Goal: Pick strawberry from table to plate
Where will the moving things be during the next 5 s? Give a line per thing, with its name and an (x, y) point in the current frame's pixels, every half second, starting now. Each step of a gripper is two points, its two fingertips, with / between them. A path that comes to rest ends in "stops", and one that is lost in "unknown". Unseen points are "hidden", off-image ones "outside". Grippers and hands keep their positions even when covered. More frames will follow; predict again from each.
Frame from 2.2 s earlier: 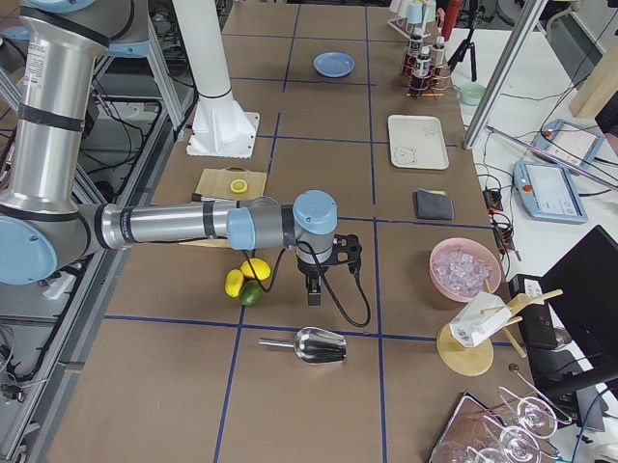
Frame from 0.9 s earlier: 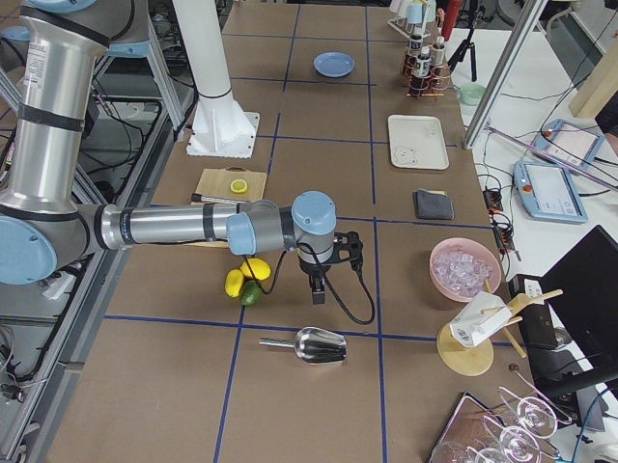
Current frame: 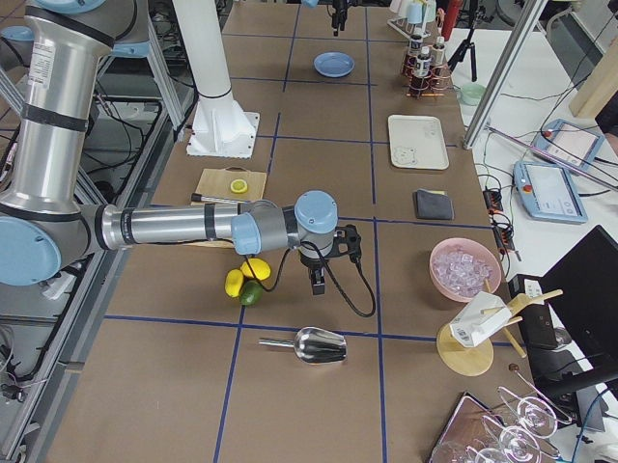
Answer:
blue plate: (334, 65) (334, 65) (334, 67) (332, 76) (329, 104) (326, 131) (323, 137) stops
left gripper: (319, 294)/(319, 290) (319, 294)/(319, 290) (318, 294)/(318, 289) (318, 293)/(318, 288) (318, 293)/(318, 288) (318, 292)/(318, 287) (318, 290)/(318, 286) (318, 288)/(318, 283) (318, 285)/(318, 279) (317, 282)/(318, 273) (317, 278)/(318, 267)
right gripper: (336, 36)/(336, 32) (334, 54)/(334, 49) (336, 58)/(336, 54) (337, 65)/(337, 62) (331, 91)/(331, 89) (325, 117)/(325, 114) stops

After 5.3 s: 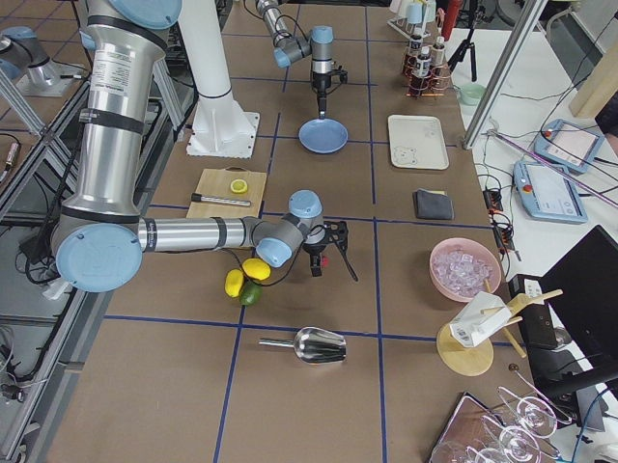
red strawberry: (324, 261) (326, 247) (327, 233) (325, 203) (322, 157) (321, 126) (324, 125) (324, 129) (324, 134) hidden hidden
left gripper: (317, 276)/(318, 264) (319, 259)/(320, 250) (322, 243)/(322, 235) (322, 210)/(322, 204) (318, 162)/(319, 157) (317, 130)/(320, 125) (318, 129)/(324, 124) (318, 134)/(325, 127) (318, 139)/(326, 130) (320, 151)/(326, 143) (324, 165)/(326, 160)
right gripper: (323, 120)/(323, 115) (324, 118)/(324, 113) (325, 116)/(325, 112) (328, 107)/(328, 102) (332, 89)/(332, 85) (334, 78)/(334, 74) (335, 77)/(335, 74) (335, 78)/(335, 74) (335, 79)/(335, 75) (338, 65)/(338, 61) (343, 43)/(343, 40)

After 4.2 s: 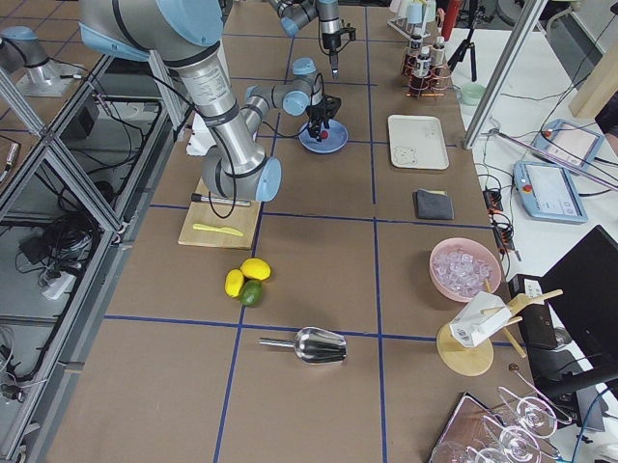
left gripper: (318, 141)/(326, 131) (321, 156)/(326, 149) (325, 170)/(326, 166) (330, 208)/(330, 204) (329, 252)/(329, 248) (324, 287)/(324, 283) (323, 291)/(323, 287) (321, 296)/(321, 292) stops
right gripper: (335, 79)/(335, 75) (340, 57)/(340, 54) (345, 35)/(344, 32) outside outside outside outside outside outside outside outside

